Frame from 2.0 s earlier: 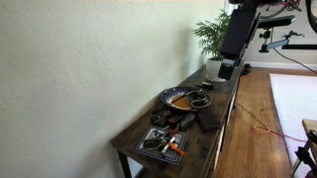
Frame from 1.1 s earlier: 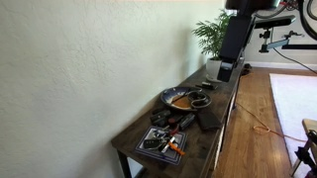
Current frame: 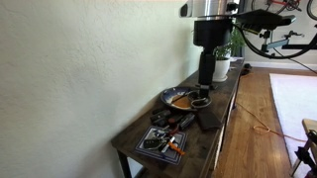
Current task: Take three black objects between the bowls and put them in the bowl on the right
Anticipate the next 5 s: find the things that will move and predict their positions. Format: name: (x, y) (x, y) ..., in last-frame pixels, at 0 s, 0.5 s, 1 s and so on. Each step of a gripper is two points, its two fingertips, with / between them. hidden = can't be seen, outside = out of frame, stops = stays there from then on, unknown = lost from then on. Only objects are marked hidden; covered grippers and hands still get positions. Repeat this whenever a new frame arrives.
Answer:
gripper: (205, 82)/(203, 96) (204, 88)/(203, 103) (198, 99)/(201, 113) (191, 100)/(196, 114) (191, 102)/(196, 116) (189, 107)/(195, 120) (183, 112)/(190, 125) (182, 115)/(189, 127) (184, 118)/(188, 126) (184, 117)/(190, 127) (184, 117)/(192, 129)

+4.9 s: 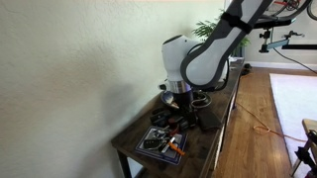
black bike headlight: (187, 122) (187, 123) (186, 120) (184, 106) (182, 94) (178, 92) (178, 95) (178, 98) stops
gripper: (184, 116)/(192, 128) (187, 123)/(192, 129) (187, 121)/(190, 127) (184, 106)/(186, 111) (184, 93)/(186, 98) (179, 92)/(180, 96) (177, 97)/(177, 101) (176, 97)/(177, 104) (176, 88)/(176, 98) (175, 87)/(176, 97) (172, 96)/(178, 106)

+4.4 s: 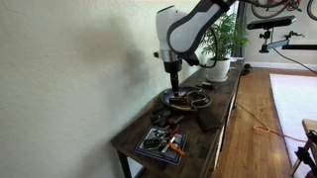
black and red bike light: (175, 120) (175, 120) (175, 120) (175, 120) (175, 120) (175, 120) (175, 120) (175, 120) (175, 119) (175, 115) (176, 108)
gripper: (175, 86)/(177, 96) (172, 93)/(178, 104) (173, 103)/(182, 114) (173, 105)/(182, 116) (173, 110)/(183, 120) (174, 113)/(185, 123) (173, 115)/(185, 124) (171, 117)/(182, 125) (172, 119)/(179, 124) (172, 119)/(177, 123) (172, 115)/(178, 119)

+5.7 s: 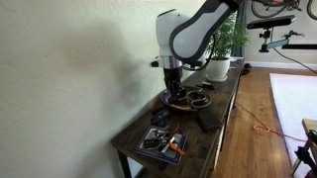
gripper: (174, 99)/(179, 103) (176, 95)/(180, 99) (174, 99)/(177, 103) (170, 98)/(175, 104) (168, 97)/(175, 105) (169, 93)/(176, 103) (167, 99)/(177, 109) (166, 102)/(178, 111) (166, 109)/(179, 117) (163, 109)/(176, 117) (161, 110)/(173, 117)

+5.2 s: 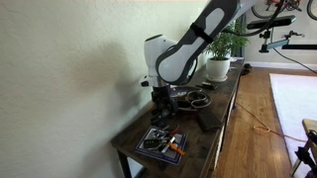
black rectangular device: (160, 116) (160, 116) (160, 117) (160, 114) (160, 112) (162, 109) (170, 104) (178, 100) (185, 101) (184, 101) (181, 101)
gripper: (160, 110)/(172, 118) (159, 110)/(170, 117) (163, 114)/(171, 118) (165, 114)/(170, 118) (164, 113)/(170, 116) (166, 106)/(171, 110) (175, 98)/(179, 102) (182, 96)/(187, 100) (191, 96)/(195, 100) (190, 98)/(194, 103) (183, 99)/(186, 103)

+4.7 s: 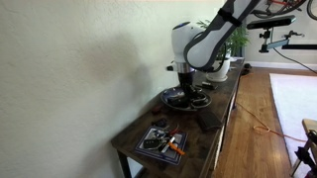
gripper: (187, 98)/(191, 102) (180, 99)/(183, 103) (180, 100)/(184, 104) (182, 96)/(188, 104) (180, 89)/(187, 98) (176, 84)/(183, 93) (168, 87)/(175, 97) (159, 95)/(166, 104) (158, 99)/(165, 109) (161, 101)/(168, 110) (166, 102)/(173, 111)

